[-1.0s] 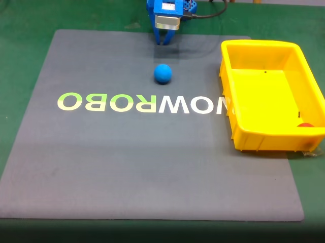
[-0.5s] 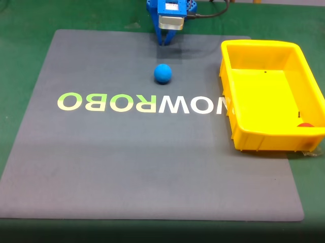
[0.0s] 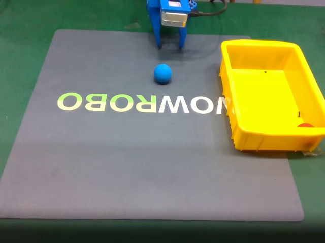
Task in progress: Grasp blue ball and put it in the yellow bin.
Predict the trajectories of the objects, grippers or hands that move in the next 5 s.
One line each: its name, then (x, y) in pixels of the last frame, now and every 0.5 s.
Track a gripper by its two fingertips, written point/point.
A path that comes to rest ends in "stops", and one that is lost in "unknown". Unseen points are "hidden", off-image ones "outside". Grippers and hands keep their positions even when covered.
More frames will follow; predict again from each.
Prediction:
blue ball: (163, 73) (163, 73) (163, 73) (163, 73) (163, 73) (163, 73) (163, 73) (168, 67) (176, 56) (231, 36) (256, 33)
gripper: (159, 48)/(181, 48) (154, 51)/(177, 53) (148, 55)/(174, 57) (144, 61)/(172, 63) (147, 70)/(175, 72) (150, 77)/(177, 78) (151, 79)/(177, 80) (157, 74)/(181, 74) (167, 64)/(188, 65) (222, 46)/(240, 45) (249, 43)/(266, 40)

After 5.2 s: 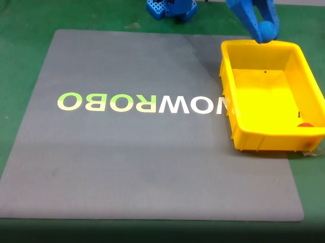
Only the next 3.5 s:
blue ball: (266, 31) (272, 80) (282, 90) (286, 98) (284, 97) stops
gripper: (259, 43)/(276, 38) (253, 41)/(288, 25) (214, 40)/(238, 31) (165, 43)/(171, 43) (159, 47)/(164, 46) stops

